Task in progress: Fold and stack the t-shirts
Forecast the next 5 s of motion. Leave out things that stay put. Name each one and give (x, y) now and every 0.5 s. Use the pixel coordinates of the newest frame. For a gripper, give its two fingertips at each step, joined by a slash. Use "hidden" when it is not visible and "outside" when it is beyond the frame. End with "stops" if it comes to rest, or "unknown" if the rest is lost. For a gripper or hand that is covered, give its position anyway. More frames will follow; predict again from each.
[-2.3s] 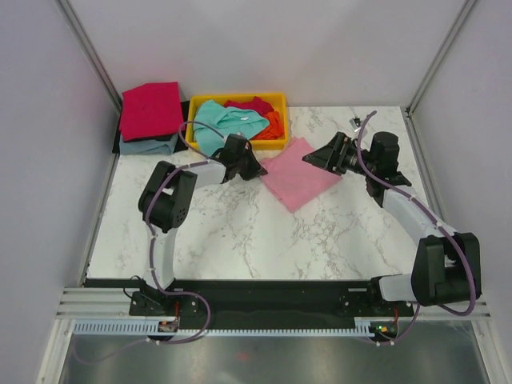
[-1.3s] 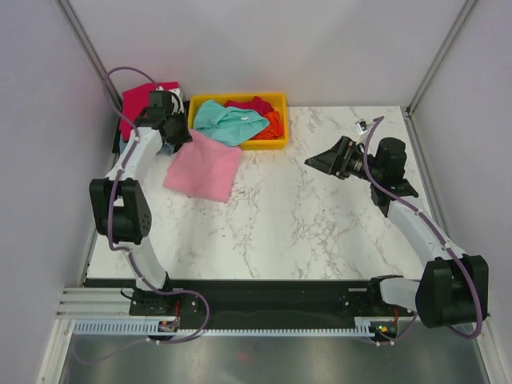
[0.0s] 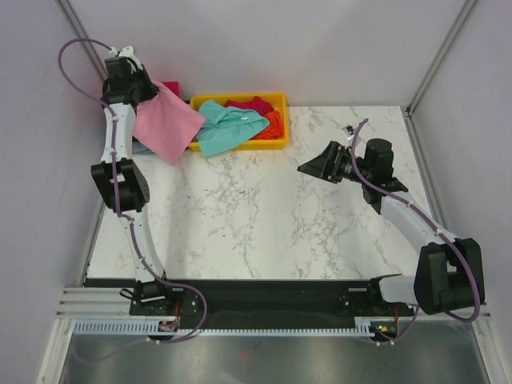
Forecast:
pink t-shirt: (166, 122) (162, 102) (162, 97) (163, 84) (161, 84) (153, 94) stops
robot's left gripper: (157, 89)/(157, 89) (144, 69)/(144, 69) (147, 68)/(147, 68) (146, 57)/(146, 57) (141, 49)/(141, 49) (115, 86)/(128, 74) (113, 89)/(128, 74) (112, 93)/(126, 75) (148, 114)/(155, 95) (155, 116)/(161, 97) (160, 134)/(166, 115)
robot's right gripper: (299, 168)/(309, 172) (299, 169)/(309, 173) (298, 170)/(309, 174) (298, 170)/(309, 174) (299, 170)/(309, 174) (299, 173)/(310, 178) stops

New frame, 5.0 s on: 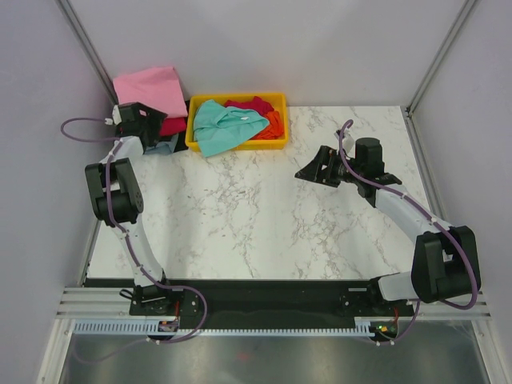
robot's left gripper: (160, 135)/(166, 115) (156, 127)/(163, 108) (155, 122)/(161, 103) (153, 114)/(159, 94) (158, 121)/(164, 102) (157, 121)/(162, 103) (158, 114)/(160, 107) (154, 113)/(154, 113) (140, 109)/(140, 109) (144, 129)/(149, 113) (136, 89)/(138, 81)

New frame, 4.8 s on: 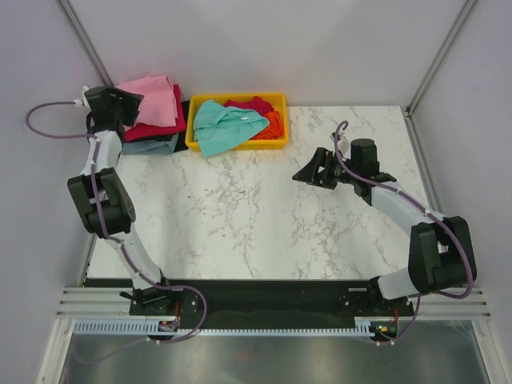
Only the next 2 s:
robot's left gripper: (138, 110)/(142, 97) (152, 80)/(154, 73) (176, 88)/(181, 75) (136, 80)/(140, 65) (137, 126)/(144, 108)

